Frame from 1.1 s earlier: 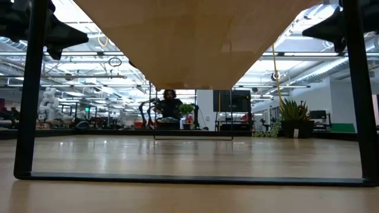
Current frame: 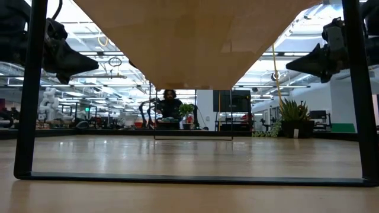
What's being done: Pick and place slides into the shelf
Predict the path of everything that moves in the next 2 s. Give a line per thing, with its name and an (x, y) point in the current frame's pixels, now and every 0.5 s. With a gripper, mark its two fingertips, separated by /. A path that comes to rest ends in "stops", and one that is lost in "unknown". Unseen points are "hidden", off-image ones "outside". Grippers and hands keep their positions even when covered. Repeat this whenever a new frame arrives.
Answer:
robot's right gripper: (276, 77)/(276, 77) (274, 58)/(274, 58) (275, 53)/(275, 53) stops

